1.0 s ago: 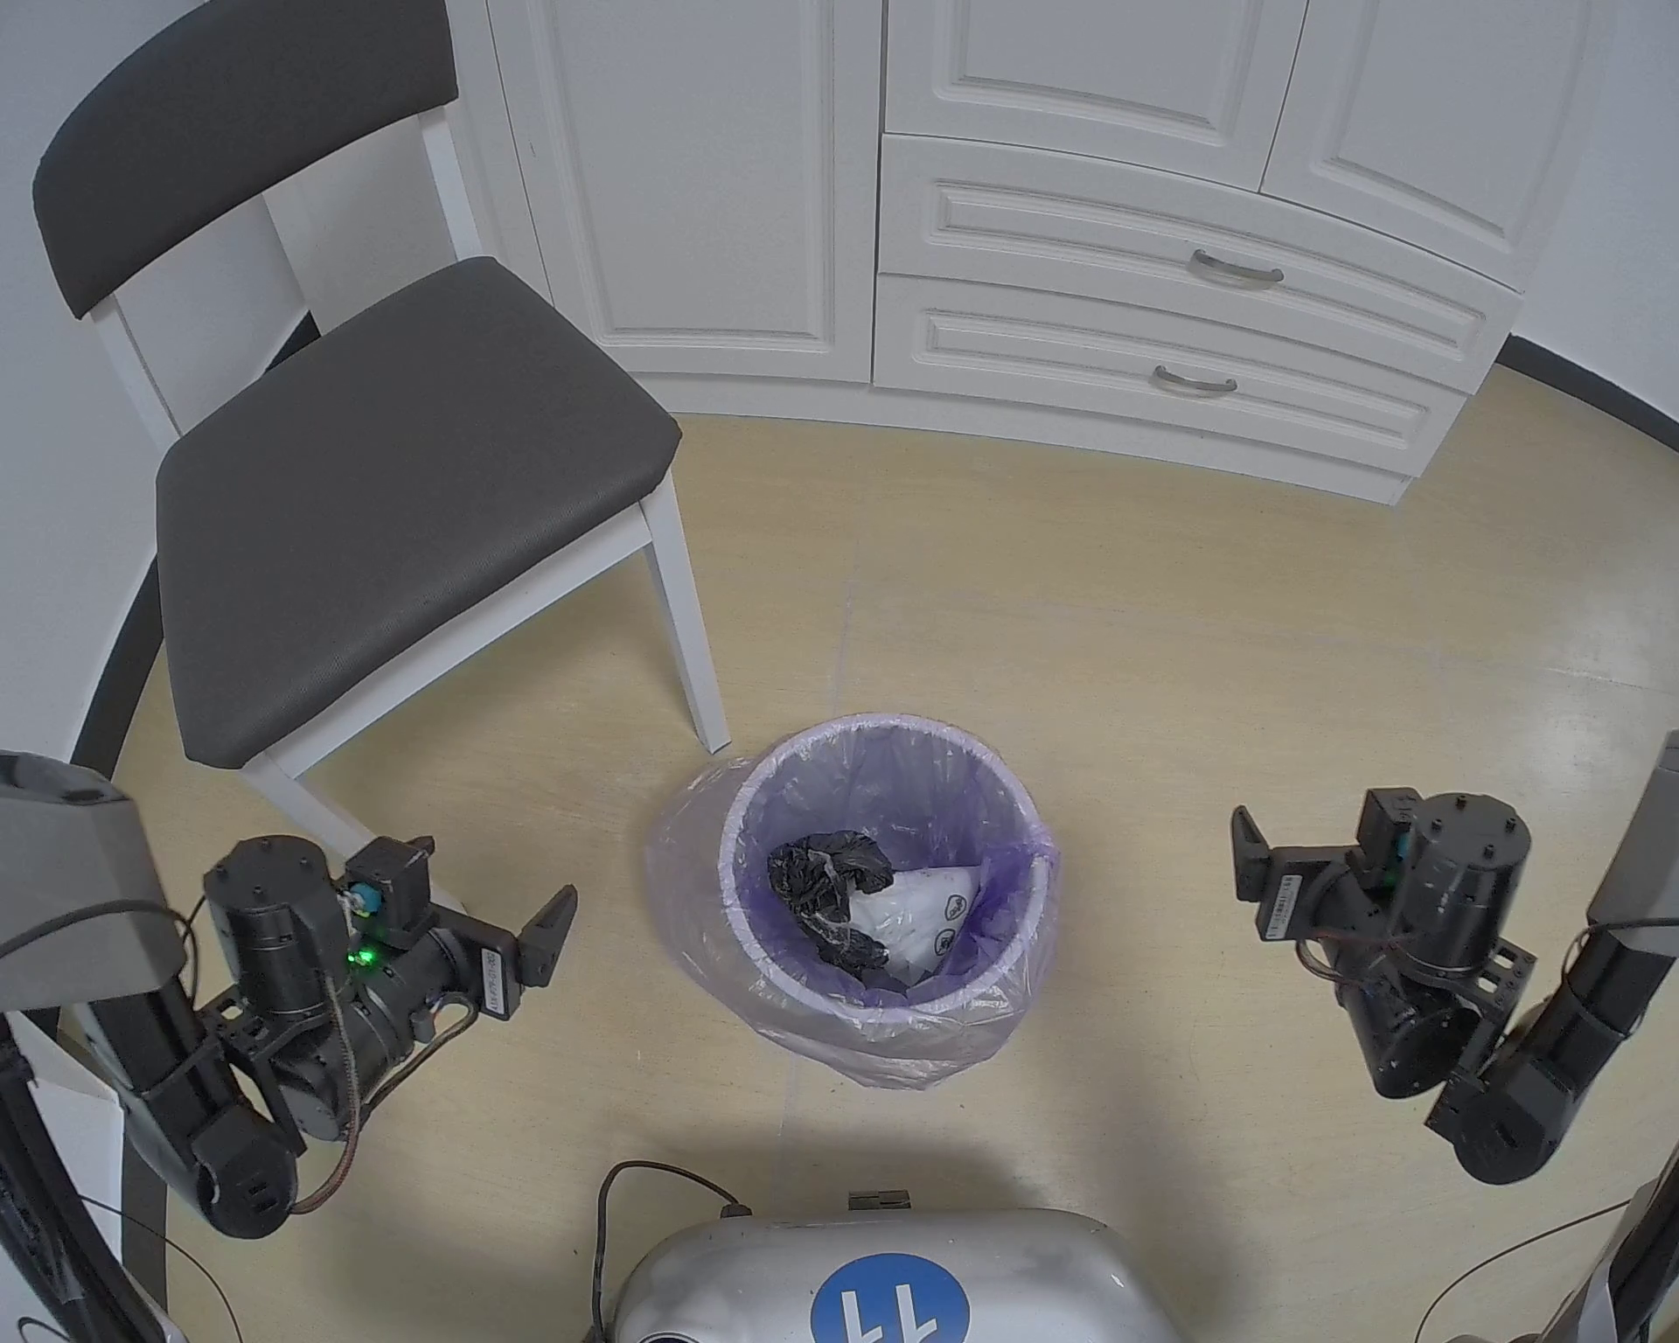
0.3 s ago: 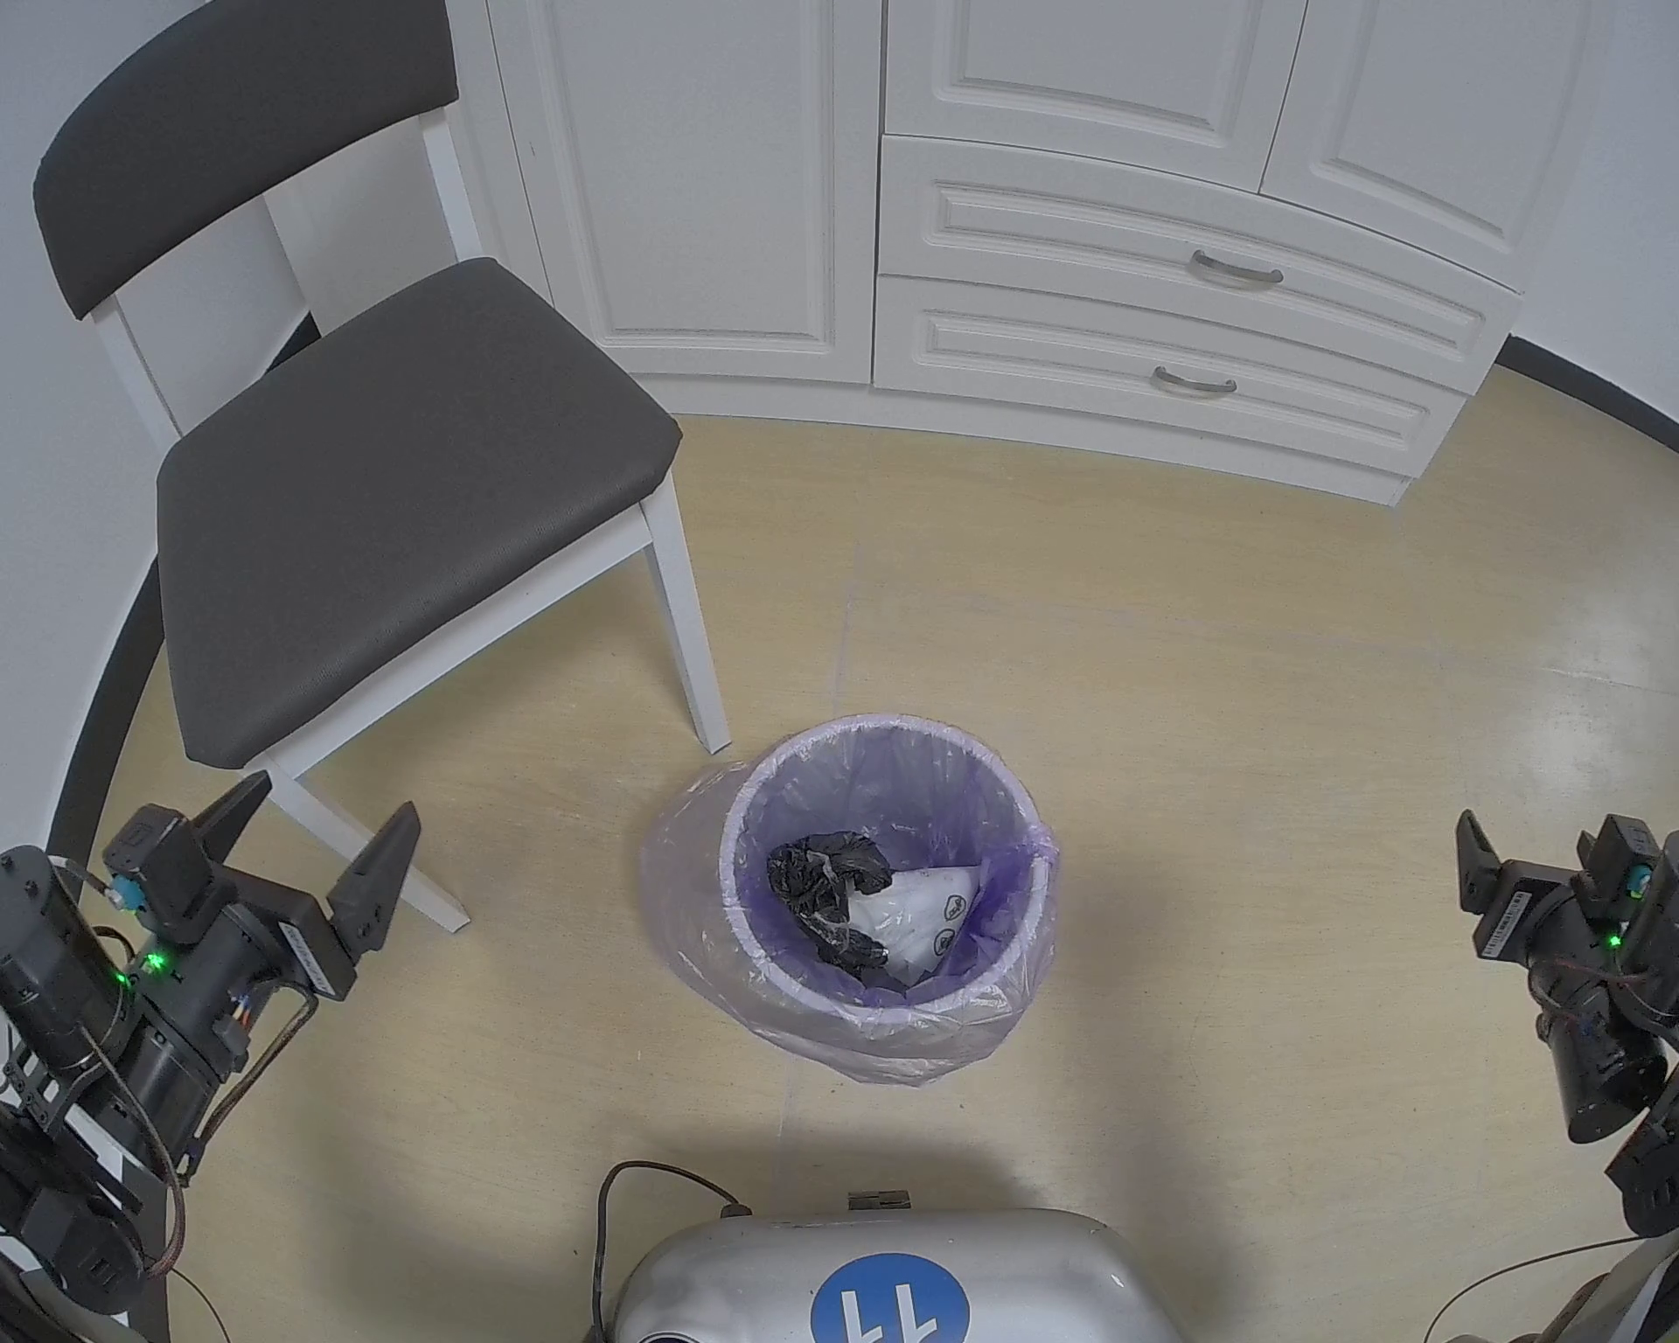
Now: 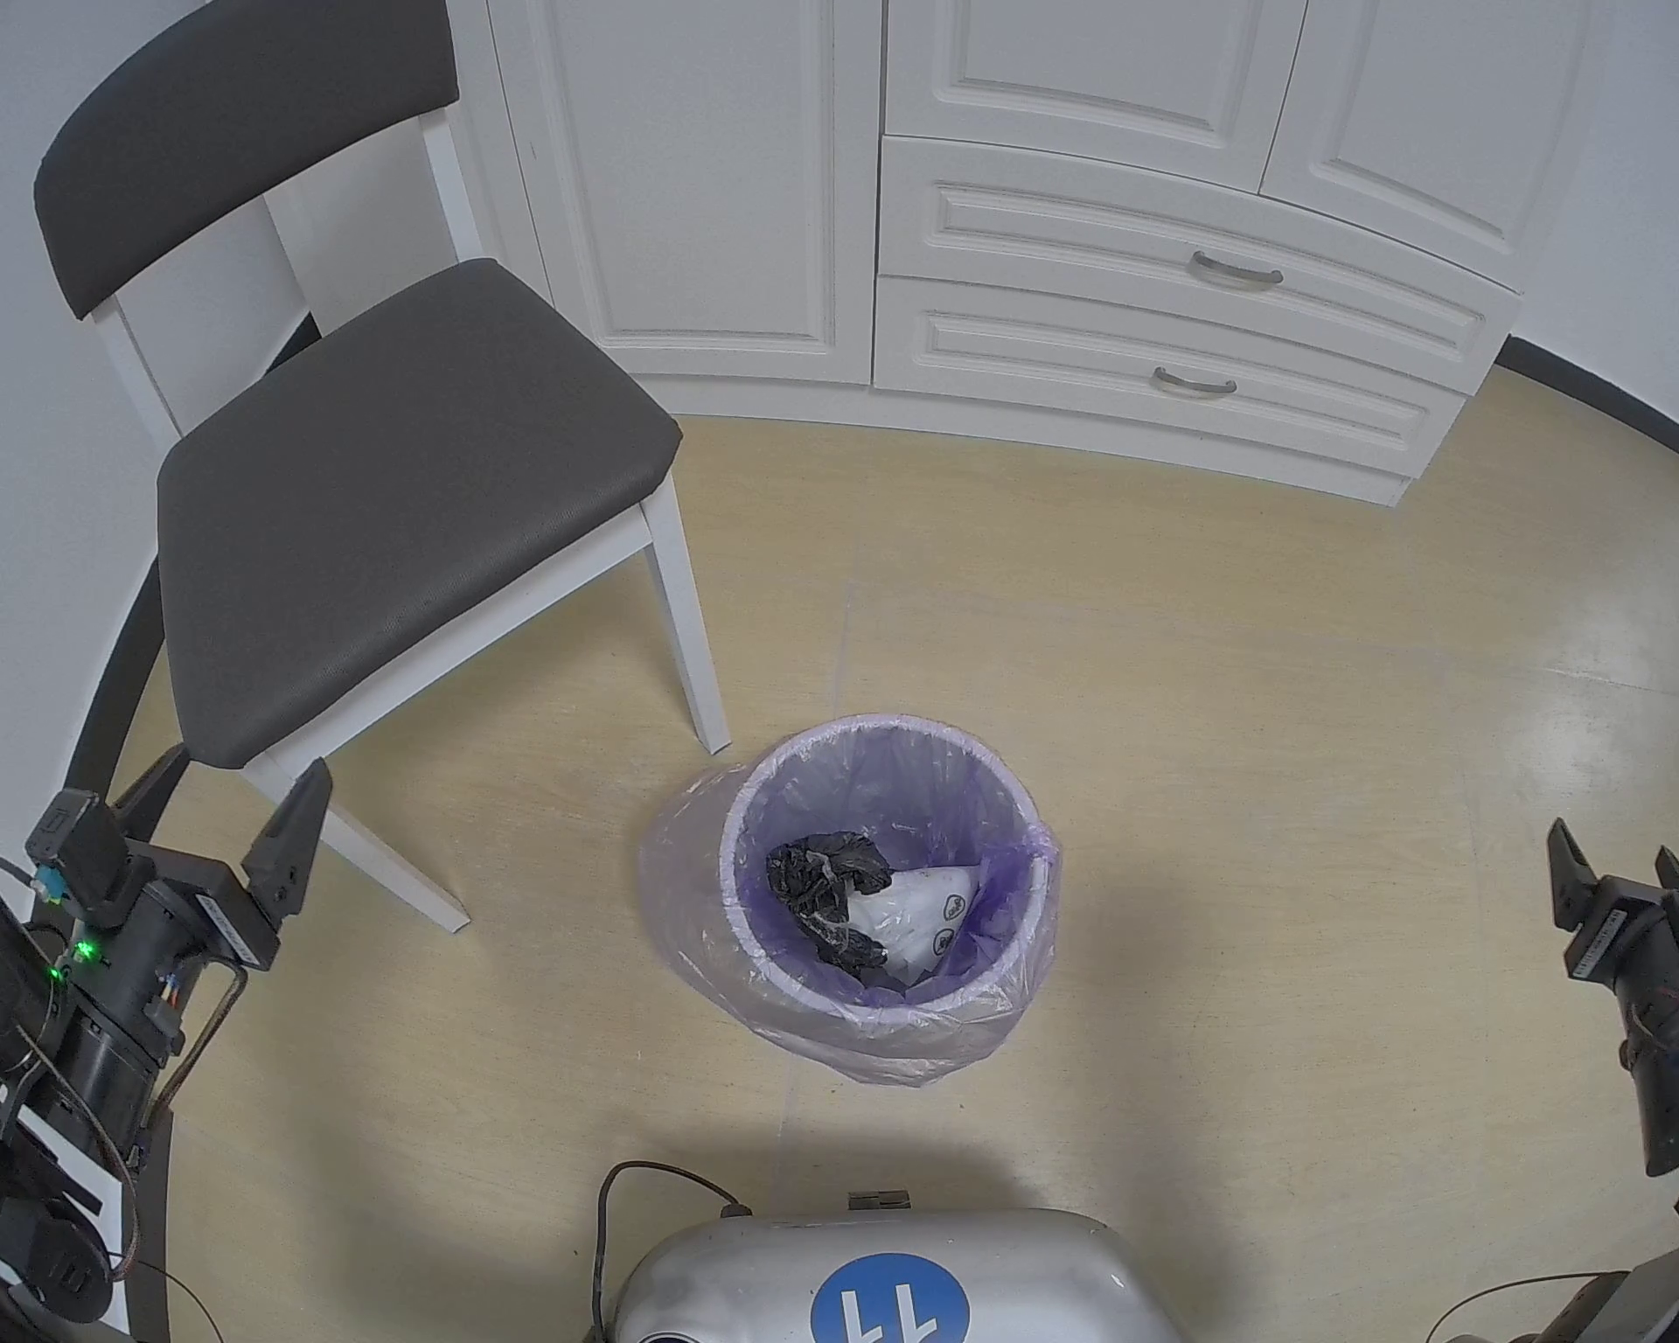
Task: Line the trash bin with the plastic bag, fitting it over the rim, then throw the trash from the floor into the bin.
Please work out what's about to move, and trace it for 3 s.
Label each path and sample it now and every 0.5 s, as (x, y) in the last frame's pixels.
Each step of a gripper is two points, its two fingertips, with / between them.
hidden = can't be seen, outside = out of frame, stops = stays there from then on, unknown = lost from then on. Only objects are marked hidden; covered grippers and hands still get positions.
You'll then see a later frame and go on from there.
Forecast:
robot's left gripper: (183, 757)/(316, 769) (79, 786)/(197, 781) outside/(86, 875) outside/(13, 994) outside outside/(83, 1107) (72, 1128)/(190, 1184)
robot's right gripper: (1561, 829)/(1660, 856) outside outside (1619, 1085)/outside (1573, 1133)/(1661, 1071) (1563, 1144)/(1652, 1083) (1563, 1144)/(1653, 1082)

